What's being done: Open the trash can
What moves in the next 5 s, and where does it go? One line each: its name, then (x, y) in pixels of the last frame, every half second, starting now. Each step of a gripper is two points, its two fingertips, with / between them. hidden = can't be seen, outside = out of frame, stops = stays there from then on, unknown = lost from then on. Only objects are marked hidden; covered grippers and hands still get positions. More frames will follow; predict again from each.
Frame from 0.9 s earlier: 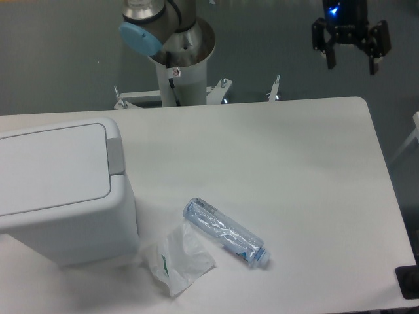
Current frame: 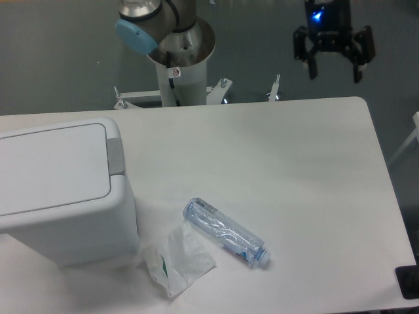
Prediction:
white trash can lid: (52, 169) (52, 169) (52, 169) (52, 169) (52, 169) (52, 169) (52, 169) (52, 169) (52, 169) (16, 154) (3, 166)
gripper: (359, 80)/(317, 77) (311, 99)/(264, 103) (259, 124)/(209, 129) (215, 145)/(164, 145) (186, 155)/(136, 155) (174, 160)/(126, 159) (168, 160)/(120, 159) (168, 162)/(120, 161) (168, 162)/(121, 161) (168, 162)/(121, 161) (169, 157)/(119, 156)

